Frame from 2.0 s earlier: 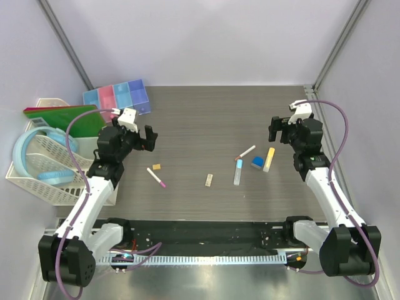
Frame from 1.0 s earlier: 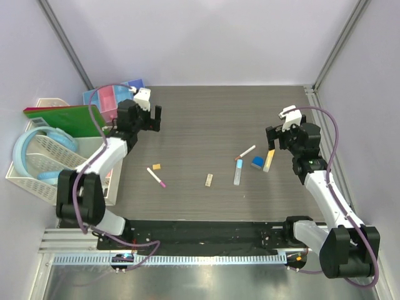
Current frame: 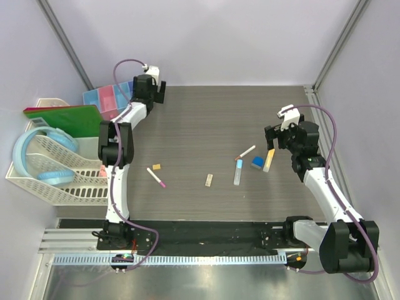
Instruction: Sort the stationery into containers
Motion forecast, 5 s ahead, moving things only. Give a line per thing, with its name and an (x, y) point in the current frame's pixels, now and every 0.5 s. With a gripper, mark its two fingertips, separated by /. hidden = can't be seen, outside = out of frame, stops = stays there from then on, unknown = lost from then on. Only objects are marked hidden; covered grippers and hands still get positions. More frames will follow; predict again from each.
four-compartment blue, pink and purple organizer: (117, 100) (119, 101) (137, 102) (165, 109) (184, 113) (184, 112) (185, 112) (192, 116) (204, 116) (203, 114) (198, 116)
robot's left gripper: (140, 92)/(159, 95) (150, 98)/(167, 102) (170, 109)/(185, 112) (198, 119)/(211, 125) (219, 130)/(232, 137) (212, 123)/(228, 129) (216, 130)/(229, 139) (220, 137)/(231, 148) (227, 141)/(234, 152) (221, 132)/(232, 142) (216, 128)/(227, 142)

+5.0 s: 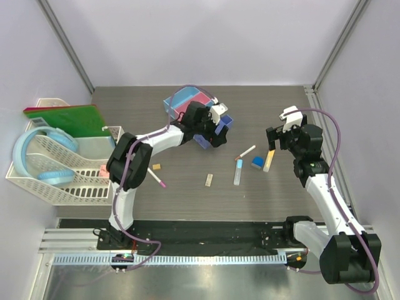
four-compartment blue, pink and purple organizer: (198, 116) (198, 116) (198, 116) (198, 117) (200, 122) (200, 128) (199, 130) (200, 131) (204, 130) stops
robot's left gripper: (216, 128)/(227, 142) (199, 116)/(213, 131) (166, 82)/(182, 94) (164, 82)/(177, 95) (161, 89)/(174, 104) (162, 109)/(174, 124) (164, 111)/(177, 126) (166, 116)/(179, 130) (169, 116)/(181, 131) (167, 107)/(181, 122) (156, 146)/(163, 163)
robot's right gripper: (268, 134)/(290, 126) (268, 135)/(290, 126) (268, 136)/(289, 127) (267, 136)/(289, 127) (267, 136)/(288, 127) (249, 134)/(267, 123) (241, 132)/(257, 123) (236, 126)/(252, 117) (237, 122)/(253, 113) (243, 118)/(261, 108) (240, 141)/(254, 124)

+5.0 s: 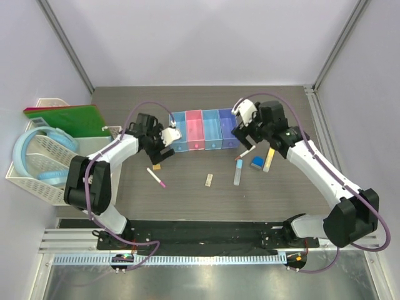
small tan eraser: (156, 167) hidden hidden hidden hidden hidden hidden (183, 135) stops
robot's left gripper: (156, 143)/(163, 160) (156, 154)/(162, 170) (156, 158)/(160, 174) (156, 169)/(156, 170) (171, 134)/(171, 134) (179, 134)/(179, 135) (177, 131)/(181, 137) (173, 125)/(179, 135) (162, 129)/(169, 141) (154, 144)/(162, 156) (144, 155)/(151, 168)
robot's right gripper: (241, 138)/(256, 121) (233, 155)/(244, 136) (230, 159)/(240, 139) (227, 163)/(236, 143) (216, 181)/(220, 161) (208, 190)/(210, 169) (206, 189)/(208, 171) (206, 186)/(207, 173) (208, 183)/(209, 170) (215, 182)/(215, 167) (213, 181)/(212, 168)

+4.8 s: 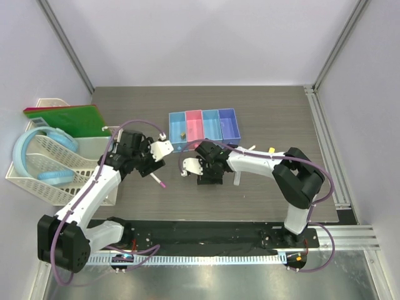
white marker with pink cap: (156, 178) (156, 178) (156, 178) (156, 178) (156, 178) (156, 178) (155, 180) (154, 181) (161, 165) (183, 131) (191, 116)
robot's left gripper: (146, 154)/(153, 167) (138, 159)/(144, 174) (130, 166)/(134, 181) (135, 168)/(138, 183) (143, 167)/(146, 184) (151, 170)/(150, 184) (156, 175)/(153, 185) (154, 184)/(154, 184) (161, 162)/(161, 162) (185, 127)/(185, 127) (195, 116)/(195, 116)
robot's right gripper: (214, 181)/(212, 167) (210, 180)/(209, 172) (202, 173)/(202, 168) (179, 133)/(180, 128) (181, 133)/(183, 124) (182, 126)/(187, 110) (233, 112)/(244, 98) (243, 137)/(252, 121) (257, 141)/(262, 123) (253, 152)/(254, 135) (252, 153)/(251, 137)

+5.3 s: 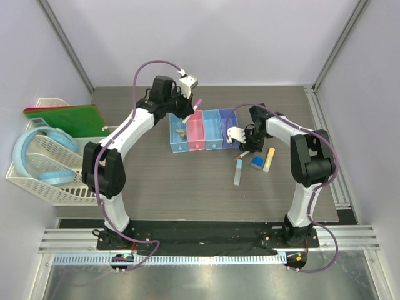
white marker with pink cap: (193, 111) (193, 111) (194, 111) (197, 118) (194, 129) stops
white marker with brown cap: (245, 152) (241, 150) (242, 162) (240, 150) (233, 126) (218, 111) (195, 120) (191, 124) hidden hidden (202, 131)
blue and grey stamp: (258, 163) (258, 163) (260, 167) (262, 170) stops
robot's left gripper: (194, 111)/(194, 112) (194, 111)/(195, 111) (196, 111)/(196, 111) (199, 115)/(199, 115) (193, 121)/(200, 124) (182, 114)/(191, 119) (165, 137)/(174, 145) (161, 142)/(170, 153) (163, 143)/(173, 155) (204, 159)/(210, 171) (225, 160)/(232, 174)
robot's right gripper: (251, 153)/(250, 143) (250, 151)/(249, 149) (252, 162)/(251, 161) (253, 155)/(253, 153) (243, 132)/(243, 130) (225, 118)/(226, 116) (197, 131)/(198, 129) (196, 134)/(198, 132) (196, 132)/(203, 123) (245, 124)/(258, 114) (263, 146)/(278, 139)

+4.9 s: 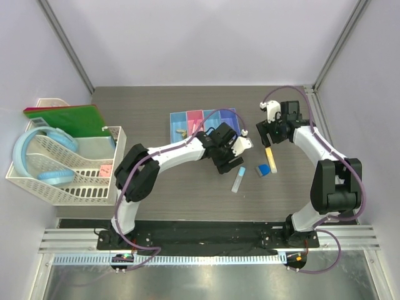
light blue highlighter: (238, 179) (238, 179) (238, 179) (238, 179) (238, 179) (238, 179) (237, 175) (222, 143) (223, 116) (215, 119) (214, 127)
yellow highlighter: (271, 160) (271, 160) (272, 160) (274, 160) (276, 144) (278, 124) (279, 117) (276, 114) (273, 116) (267, 119) (246, 118)
robot's left gripper: (223, 158)/(229, 172) (227, 168)/(233, 183) (225, 170)/(234, 187) (237, 171)/(248, 186) (236, 171)/(248, 184) (237, 171)/(245, 182) (243, 175)/(244, 176) (228, 146)/(230, 147) (225, 109)/(226, 110) (218, 113)/(219, 114) (208, 115)/(217, 117)
robot's right gripper: (263, 143)/(278, 135) (264, 158)/(278, 151) (268, 161)/(278, 155) (271, 160)/(275, 157) (273, 148)/(277, 145) (276, 121)/(281, 118) (277, 118)/(282, 115) (274, 115)/(279, 113) (271, 116)/(276, 114) (267, 119)/(271, 116) (246, 119)/(250, 116)

